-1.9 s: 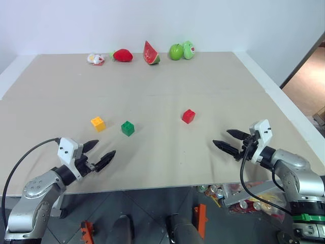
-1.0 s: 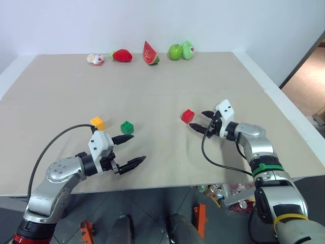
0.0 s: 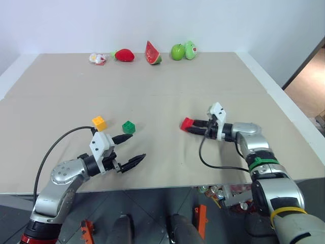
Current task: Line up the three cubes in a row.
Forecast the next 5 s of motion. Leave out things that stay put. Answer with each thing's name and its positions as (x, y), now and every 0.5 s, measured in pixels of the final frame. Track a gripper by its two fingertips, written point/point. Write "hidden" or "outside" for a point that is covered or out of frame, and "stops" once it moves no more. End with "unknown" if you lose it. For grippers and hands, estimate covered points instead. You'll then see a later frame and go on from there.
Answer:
red cube: (187, 125) (194, 143) (189, 151) stops
green cube: (127, 128) (127, 128) (127, 128) (127, 128) (128, 128) (128, 128) (129, 128) (154, 146) (160, 151) stops
left gripper: (133, 135)/(146, 154) (133, 139)/(144, 159) (123, 143)/(135, 162) (114, 140)/(127, 156) (113, 134)/(126, 146) (118, 129)/(130, 139) (124, 125)/(135, 131) (153, 141)/(160, 153) (160, 145)/(165, 158) stops
right gripper: (190, 121)/(185, 129) (197, 136)/(194, 148) (188, 143)/(189, 156) (204, 125)/(206, 145) (210, 106)/(210, 130) (203, 110)/(201, 133) (196, 114)/(192, 136) (219, 117)/(212, 136) (224, 123)/(217, 142) (219, 131)/(214, 152) (218, 130)/(214, 151)

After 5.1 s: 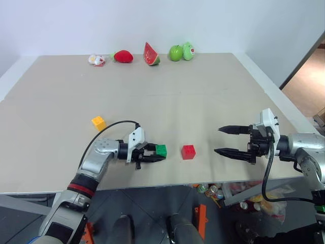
yellow cube: (99, 124) (99, 124) (99, 124) (99, 124) (99, 124) (102, 125) (114, 141) (127, 155) (132, 154) (135, 154) (135, 155)
left gripper: (160, 146)/(166, 158) (137, 147)/(143, 161) (114, 147)/(121, 164) (79, 136)/(94, 145) (87, 123)/(101, 130) (97, 120)/(109, 127) (112, 138)/(121, 146) (127, 150)/(134, 162) (132, 149)/(139, 161) (135, 148)/(142, 160) (136, 148)/(140, 162)
right gripper: (218, 130)/(214, 150) (217, 128)/(213, 148) (217, 126)/(213, 146) (169, 123)/(165, 147) (167, 121)/(163, 146) (170, 121)/(166, 146) (180, 122)/(177, 147) (192, 118)/(189, 141) (199, 116)/(195, 138) (203, 115)/(198, 136) (202, 113)/(198, 135)

